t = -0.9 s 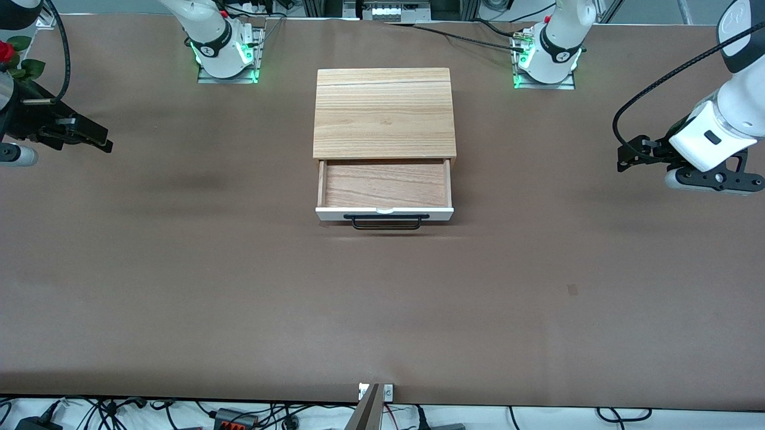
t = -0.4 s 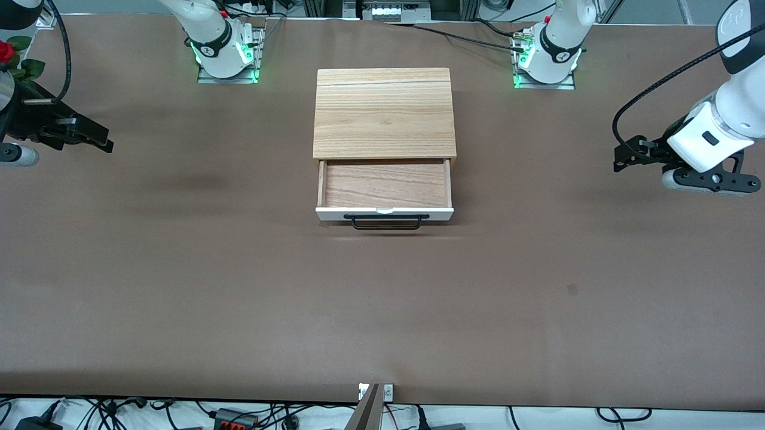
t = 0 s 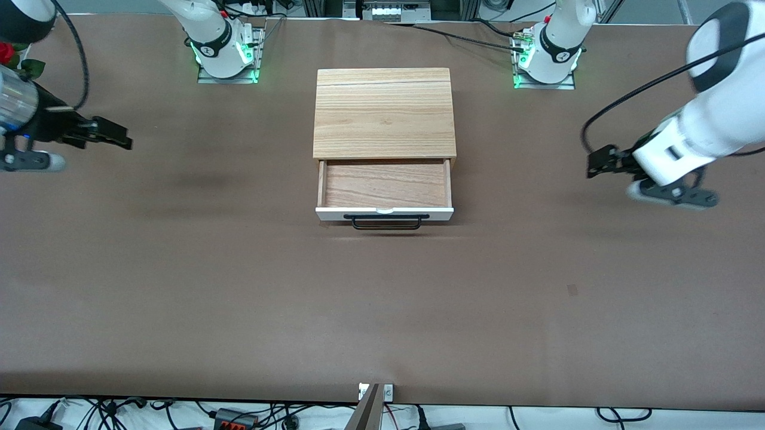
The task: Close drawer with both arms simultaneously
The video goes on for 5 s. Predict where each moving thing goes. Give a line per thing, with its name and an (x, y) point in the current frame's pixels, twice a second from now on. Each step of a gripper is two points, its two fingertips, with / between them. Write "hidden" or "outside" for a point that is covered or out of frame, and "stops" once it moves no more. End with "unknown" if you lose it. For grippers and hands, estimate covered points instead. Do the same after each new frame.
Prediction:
white-fronted wooden drawer with black handle: (385, 171) (385, 171) (385, 171) (385, 166) (385, 162) (385, 157) (385, 138) (385, 128) stops
robot's left gripper: (586, 176)/(629, 183) (502, 202)/(539, 210) (458, 223)/(491, 231) (431, 222)/(463, 232) (428, 218)/(460, 228) (428, 204)/(460, 214) (426, 182)/(457, 194) (428, 169)/(458, 181) (429, 169)/(460, 181) (453, 193)/(485, 202) (518, 204)/(556, 211)
robot's right gripper: (89, 145)/(131, 146) (161, 175)/(198, 171) (222, 217)/(255, 212) (282, 239)/(312, 234) (301, 231)/(330, 226) (307, 211)/(335, 206) (308, 191)/(336, 184) (306, 175)/(334, 169) (305, 175)/(333, 169) (289, 189)/(319, 182) (200, 206)/(239, 198)

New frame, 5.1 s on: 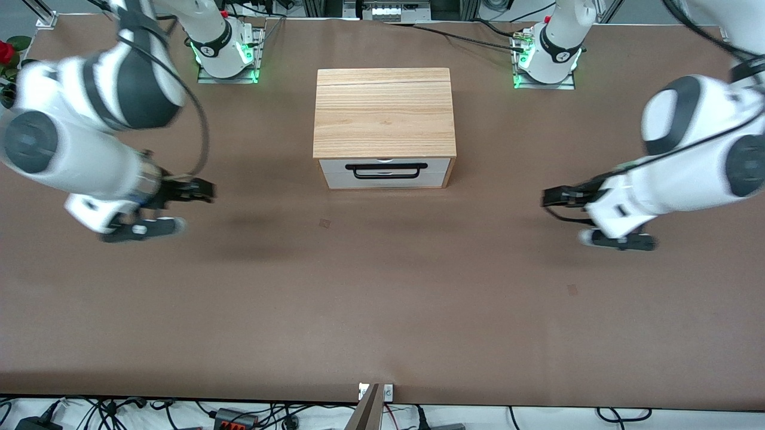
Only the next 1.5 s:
robot's left gripper: (540, 203)/(578, 208) (598, 199)/(641, 201) (628, 187)/(674, 185) (626, 174)/(674, 172)
robot's right gripper: (169, 204)/(210, 199) (94, 169)/(142, 168) (90, 160)/(133, 160) (69, 136)/(114, 137)

